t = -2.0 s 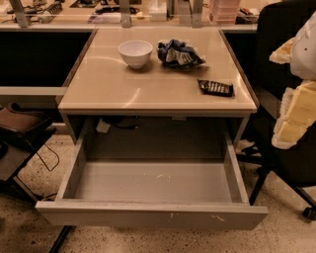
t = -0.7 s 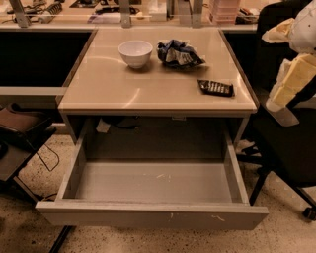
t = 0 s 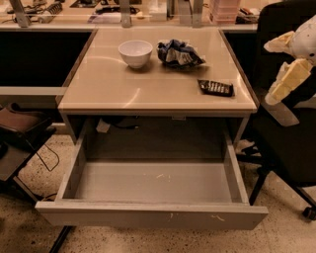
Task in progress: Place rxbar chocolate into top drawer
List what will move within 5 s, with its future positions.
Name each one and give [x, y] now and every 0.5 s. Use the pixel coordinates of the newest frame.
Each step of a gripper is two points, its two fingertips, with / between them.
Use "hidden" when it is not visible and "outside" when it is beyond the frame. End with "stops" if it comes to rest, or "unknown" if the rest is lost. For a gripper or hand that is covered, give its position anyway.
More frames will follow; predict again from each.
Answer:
white gripper with yellow fingers: [265, 46]/[268, 101] [256, 60]/[259, 105] [251, 64]/[254, 106] [245, 65]/[251, 106] [221, 65]/[231, 103] [205, 65]/[214, 100] [210, 65]/[214, 99] [218, 68]/[217, 100] [215, 71]/[213, 99] [212, 75]/[210, 93] [210, 76]/[208, 89]

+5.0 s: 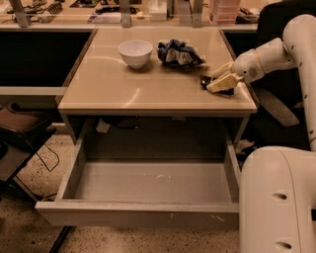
black rxbar chocolate bar: [217, 85] [224, 82] [236, 81] [242, 88] [247, 95] [258, 103] [278, 112] [262, 139] [227, 146] [227, 147] [221, 152]
white gripper with yellow fingers: [210, 76]/[208, 89] [217, 71]/[214, 85] [231, 71]/[228, 84] [234, 77]/[232, 91] [238, 84]/[236, 98] [247, 91]/[245, 107] [267, 97]/[264, 120] [251, 122]/[248, 144] [219, 132]/[216, 152] [220, 134]/[216, 153] [215, 139]/[210, 156]

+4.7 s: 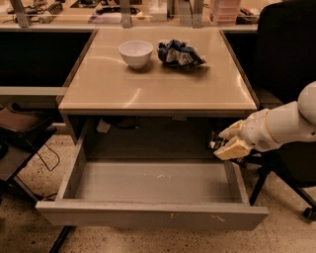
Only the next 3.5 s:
black rxbar chocolate bar: [226, 149] [219, 154] [216, 154] stops
white gripper with yellow fingers: [219, 135]/[215, 154] [213, 140]/[208, 158] [210, 143]/[206, 158] [209, 144]/[206, 156] [209, 145]/[207, 155] [209, 145]/[207, 155] [210, 142]/[206, 157] [211, 139]/[205, 159]

